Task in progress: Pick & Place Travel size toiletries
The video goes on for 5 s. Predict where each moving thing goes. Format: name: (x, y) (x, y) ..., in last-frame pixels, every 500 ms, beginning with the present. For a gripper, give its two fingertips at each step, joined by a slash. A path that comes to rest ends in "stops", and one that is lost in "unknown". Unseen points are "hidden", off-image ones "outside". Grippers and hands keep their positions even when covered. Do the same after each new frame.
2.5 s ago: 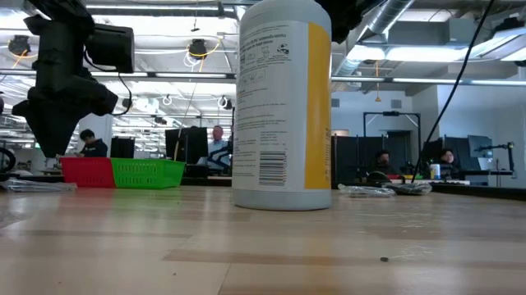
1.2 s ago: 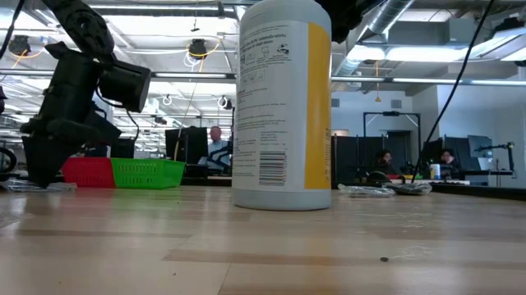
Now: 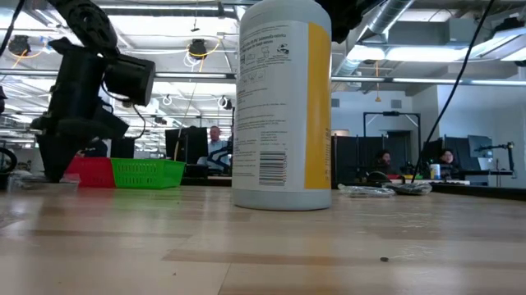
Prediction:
slim clear toiletry packet: (44, 181) (71, 161) (95, 141) (100, 142) (107, 149) (113, 152) hidden hidden hidden hidden hidden
robot's left gripper: (55, 182)/(55, 182) (76, 163)/(76, 163) (104, 129)/(104, 129) (113, 132)/(113, 132) (112, 142)/(112, 142) (115, 147)/(115, 147) (113, 146)/(121, 147) (132, 136)/(141, 134) (141, 127)/(147, 123) (107, 121)/(112, 112) (44, 136)/(50, 122)

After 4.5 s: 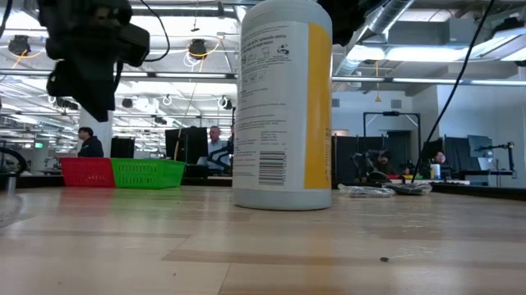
small clear toiletry packet: (2, 220) (2, 220) (2, 220) (2, 220) (2, 220) (2, 220) (3, 221) (4, 221) (3, 220) (22, 187) (68, 128)
robot's left gripper: (107, 121)/(112, 112) (44, 136)/(50, 122) (49, 112)/(61, 85) (19, 32)/(25, 3) outside outside outside outside outside outside (88, 118)/(93, 116)
robot's right gripper: (291, 46)/(293, 53) (292, 47)/(294, 54) (294, 50)/(296, 57) (312, 47)/(313, 54) (322, 33)/(320, 42) (331, 40)/(328, 48) (333, 48)/(332, 54) stops

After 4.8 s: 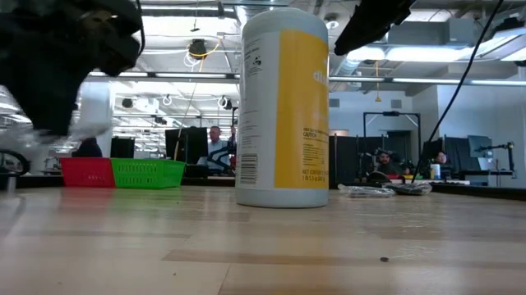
small clear toiletry packet: (51, 138) (94, 112) (110, 101) (110, 105) (105, 126) (106, 147) (105, 152) hidden hidden hidden hidden
robot's left gripper: (55, 142)/(60, 140) (107, 107)/(110, 106) (106, 103)/(109, 103) (108, 107)/(111, 108) (102, 129)/(105, 129) (101, 147)/(104, 147) (102, 152)/(107, 152) (103, 152)/(111, 152) (125, 138)/(132, 136) (127, 130)/(130, 127) (84, 115)/(85, 111)

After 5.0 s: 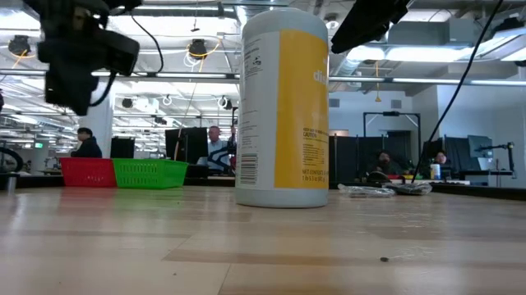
round black item in clear wrapper: hidden hidden hidden hidden hidden hidden hidden hidden (35, 156) (112, 125) (153, 134)
robot's left gripper: (84, 115)/(85, 111) outside outside outside outside outside outside outside outside (107, 67)/(107, 67) (162, 70)/(162, 70)

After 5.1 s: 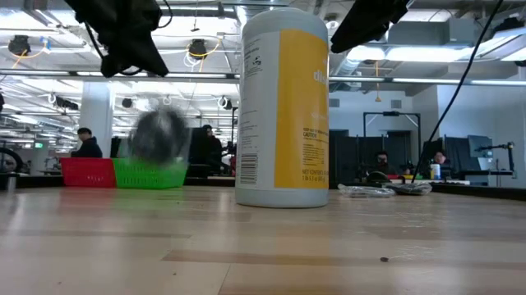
round black item in clear wrapper: (159, 138) (142, 177) (139, 184) (139, 184) (139, 184) (140, 184) (145, 182) (154, 171) (170, 146) (180, 128) (162, 138)
robot's left gripper: (166, 75)/(166, 75) (165, 100)/(165, 100) (133, 149)/(137, 146) (130, 153)/(145, 148) (110, 174)/(131, 170) (130, 186)/(149, 178) (134, 187)/(135, 187) (148, 176)/(148, 176) (174, 113)/(174, 113) (171, 105)/(171, 105) (153, 119)/(153, 119)

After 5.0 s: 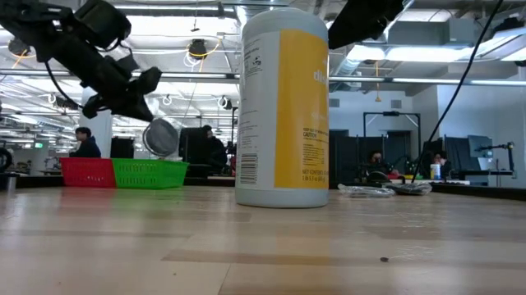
round black item in clear wrapper: (162, 138) (158, 150) (155, 161) (154, 163) (153, 160) (161, 161) (168, 161) stops
robot's left gripper: (153, 119)/(153, 119) (149, 126)/(149, 126) (150, 145)/(150, 145) (149, 147)/(151, 147) (153, 140)/(165, 137) (164, 136)/(174, 129) (173, 127)/(182, 120) (186, 122)/(191, 110) (170, 127)/(171, 109) (103, 114)/(100, 84) outside

